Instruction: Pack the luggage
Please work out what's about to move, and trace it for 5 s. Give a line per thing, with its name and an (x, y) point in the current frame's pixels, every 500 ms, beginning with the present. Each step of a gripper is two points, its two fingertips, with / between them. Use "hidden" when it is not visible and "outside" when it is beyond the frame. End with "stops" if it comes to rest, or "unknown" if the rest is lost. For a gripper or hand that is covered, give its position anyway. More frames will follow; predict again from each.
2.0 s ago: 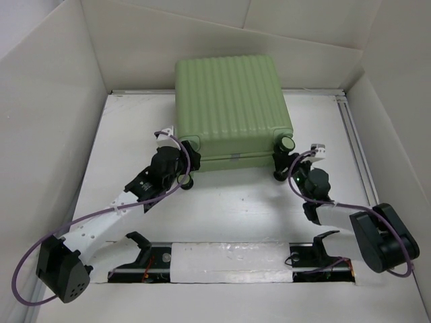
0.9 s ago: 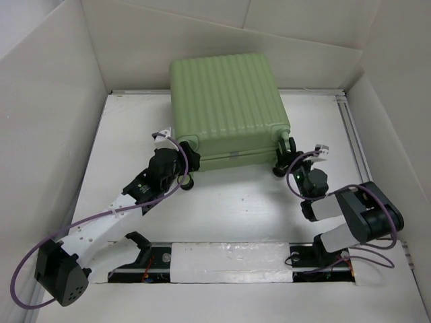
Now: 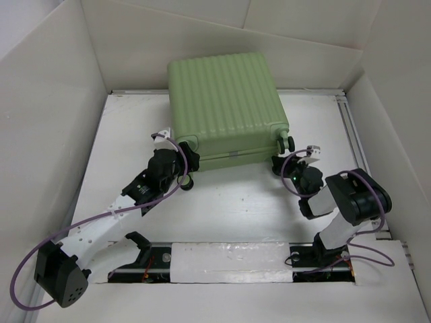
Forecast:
robot's left gripper: (183, 157)/(197, 155) (182, 158)/(197, 155) (182, 158)/(197, 155) (182, 158)/(197, 155) (189, 157)/(202, 155) (185, 155)/(197, 153) (183, 155)/(195, 153) (183, 155)/(194, 152) (178, 154)/(189, 151) (186, 158)/(197, 156) (193, 163)/(204, 160)
robot's right gripper: (273, 156)/(280, 157) (274, 152)/(281, 152) (274, 152)/(274, 152) (269, 155)/(269, 155) (223, 193)/(223, 193) (231, 167)/(234, 166) (259, 152)/(267, 153) (255, 153)/(261, 153) (247, 158)/(247, 158) (209, 175)/(209, 175) (173, 176)/(173, 176)

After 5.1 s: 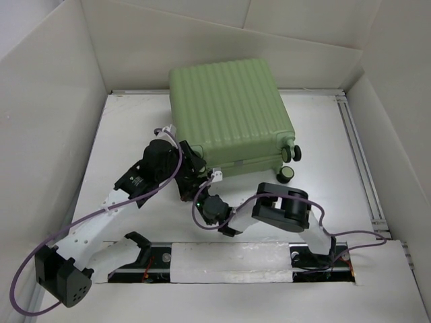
green hard-shell suitcase: (231, 120) (246, 122) (257, 121) (259, 120) (259, 120) (259, 120) (259, 120) (259, 120) (259, 120) (260, 120) (257, 122)
robot's left gripper: (196, 165)/(206, 161) (231, 176)/(244, 174) (240, 170)/(254, 169) (193, 146)/(210, 145) (203, 188)/(211, 188) (219, 182)/(228, 184) (222, 178)/(228, 179) (223, 177)/(227, 177) (220, 175)/(222, 175) (189, 158)/(191, 158) (179, 152)/(196, 147)
robot's right gripper: (176, 178)/(176, 178) (209, 189)/(209, 189) (194, 185)/(202, 185) (199, 220)/(211, 216) (226, 198)/(235, 197) (239, 169)/(258, 168) (228, 171)/(245, 167) (229, 170)/(244, 166) (230, 169)/(241, 166) (232, 170)/(243, 168) (228, 173)/(240, 169)

